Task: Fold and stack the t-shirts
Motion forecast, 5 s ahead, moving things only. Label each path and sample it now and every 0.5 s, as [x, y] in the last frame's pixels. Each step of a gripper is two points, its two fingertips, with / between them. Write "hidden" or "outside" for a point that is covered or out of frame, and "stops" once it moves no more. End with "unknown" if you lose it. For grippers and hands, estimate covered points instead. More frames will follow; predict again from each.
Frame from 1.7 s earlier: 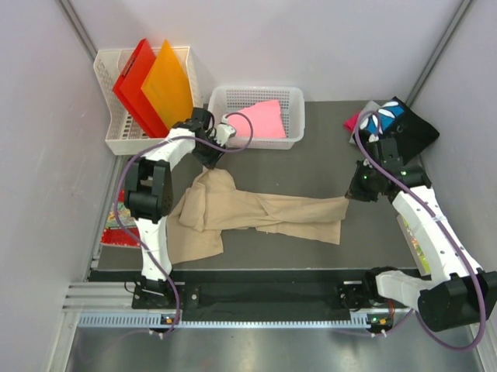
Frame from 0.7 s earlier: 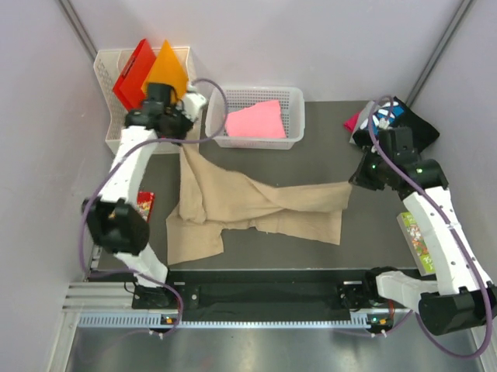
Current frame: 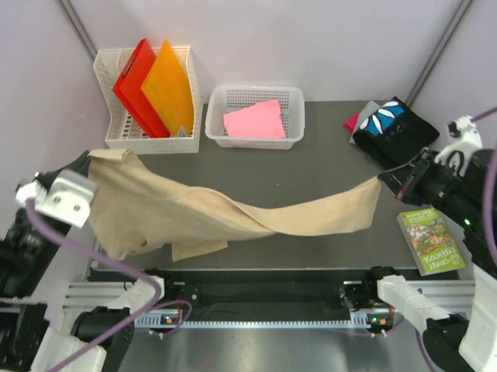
tan t-shirt: [217, 212] [233, 215] [248, 218] [260, 220] [260, 220] [260, 220] [260, 220] [260, 220] [261, 219] [261, 221] [262, 223]
robot's left gripper: [92, 147]/[92, 147] [161, 165]/[161, 165] [182, 124]/[182, 124] [186, 153]/[186, 153] [187, 153]/[187, 153] [186, 155]/[186, 155] [185, 158]/[185, 158] [184, 158]/[184, 158] [184, 156]/[184, 156] [183, 148]/[183, 148] [180, 143]/[180, 143]
robot's right gripper: [381, 172]/[381, 172] [365, 178]/[365, 178] [353, 175]/[353, 175] [342, 171]/[356, 175] [346, 182]/[357, 186] [339, 196]/[347, 200] [336, 194]/[342, 196] [337, 195]/[338, 195] [339, 164]/[339, 164] [348, 159]/[348, 159] [353, 160]/[353, 160]

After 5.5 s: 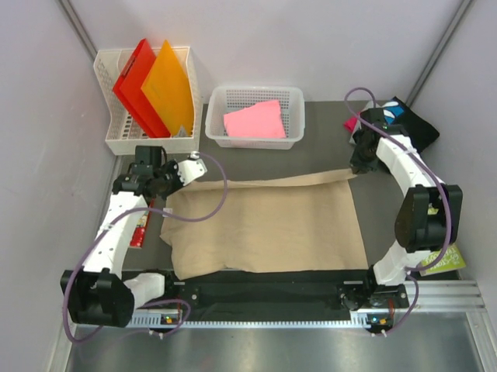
robot's left gripper: [175, 184]/[175, 184] [176, 207]/[176, 207] [168, 212]/[177, 229] [174, 197]/[183, 212] [187, 191]/[194, 200] [207, 201]/[212, 210] [213, 198]/[213, 198] [212, 199]/[212, 199] [212, 203]/[213, 205] [214, 207]/[214, 207] [212, 207]/[212, 207]
robot's right gripper: [357, 172]/[357, 172] [358, 206]/[358, 206] [354, 204]/[366, 207] [336, 186]/[345, 189] [329, 192]/[336, 194] [329, 192]/[334, 194] [329, 192]/[334, 193] [328, 186]/[332, 187] stops

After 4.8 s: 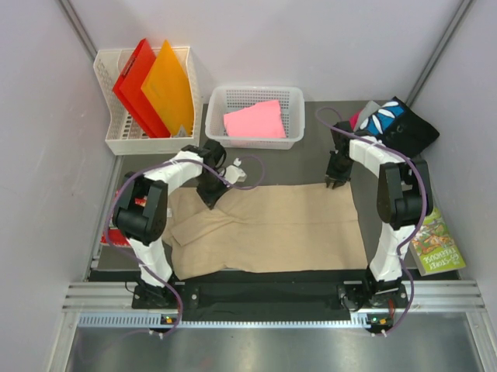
robot's left gripper: [212, 208]/[212, 208] [214, 226]/[214, 226] [230, 250]/[230, 251] [220, 239]/[223, 244] [223, 236]/[225, 241] [223, 240]/[225, 245] [222, 244]/[222, 244] [231, 236]/[231, 237] [233, 251]/[234, 254] [200, 207]/[203, 210] [190, 215]/[192, 217]

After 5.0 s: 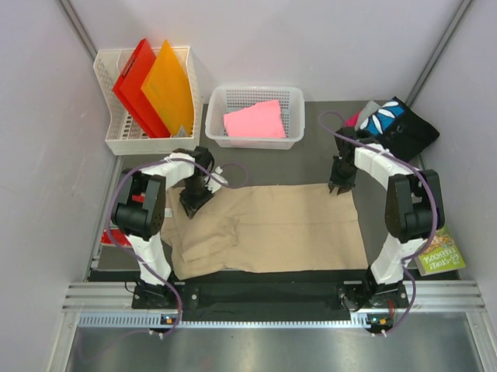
tan t-shirt: [262, 229] [262, 229] [264, 226] [264, 224] [263, 219] [262, 192] stops
white plastic basket: [255, 117] [255, 117] [255, 117] [255, 117] [255, 117] [263, 114] stops
robot's left gripper: [190, 215]/[192, 217] [189, 215]/[191, 217] [189, 215]/[191, 216] [190, 215]/[190, 215] [190, 209]/[190, 209] [201, 156]/[201, 156] [199, 176]/[199, 176] [184, 150]/[195, 156] [171, 208]/[182, 217] [170, 214]/[180, 223] [173, 216]/[179, 223]
robot's right gripper: [332, 192]/[337, 193] [331, 196]/[336, 197] [332, 192]/[336, 193] [332, 187]/[335, 188] [332, 183]/[335, 184] [332, 167]/[336, 168] [330, 157]/[338, 159] [322, 153]/[333, 156] [333, 210]/[343, 212] [331, 223]/[340, 224] [334, 224]/[342, 226]

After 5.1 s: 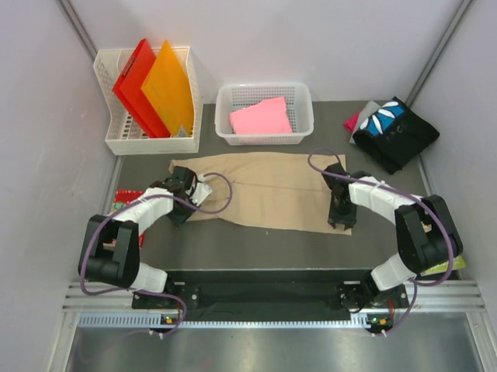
tan t-shirt: [261, 191] [261, 191] [261, 191] [261, 191] [262, 193] [264, 197] [265, 198] [266, 198] [266, 198] [266, 198] [266, 203]
robot's left gripper: [173, 218]/[179, 223] [171, 207]/[181, 217] [171, 218]/[180, 227] [174, 220]/[179, 223] [176, 220]/[176, 220] [174, 211]/[174, 211] [168, 225]/[168, 225] [169, 230]/[177, 239] [174, 229]/[179, 233] [179, 220]/[179, 220] [172, 227]/[172, 227]
robot's right gripper: [337, 226]/[345, 228] [344, 224]/[352, 225] [349, 224]/[357, 225] [346, 229]/[350, 230] [350, 232]/[350, 232] [354, 235]/[354, 235] [358, 234]/[358, 234] stops

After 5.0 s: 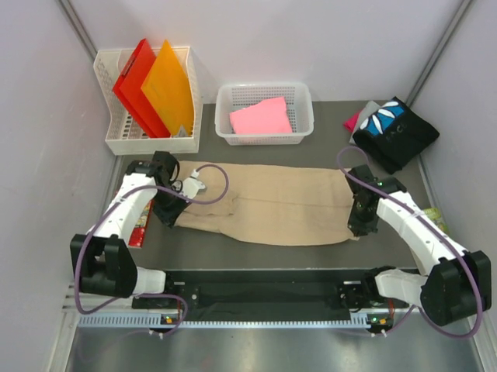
tan t-shirt: [266, 203] [266, 206] [258, 198] stops
robot's left gripper: [172, 227]/[172, 227] [171, 230]/[171, 230] [176, 203]/[176, 203] [176, 197]/[176, 197] [169, 187]/[176, 195] [167, 200]/[181, 218] [177, 216]/[191, 233] [188, 210]/[189, 210] [178, 197]/[187, 208] [182, 200]/[191, 208] [185, 199]/[194, 206]
robot's right gripper: [358, 234]/[358, 234] [360, 231]/[360, 231] [353, 201]/[353, 201] [351, 192]/[351, 192] [350, 180]/[359, 181] [330, 184]/[339, 186] [328, 192]/[333, 193] [328, 195]/[333, 196] [327, 195]/[333, 195] [291, 197]/[297, 198] [291, 192]/[296, 193]

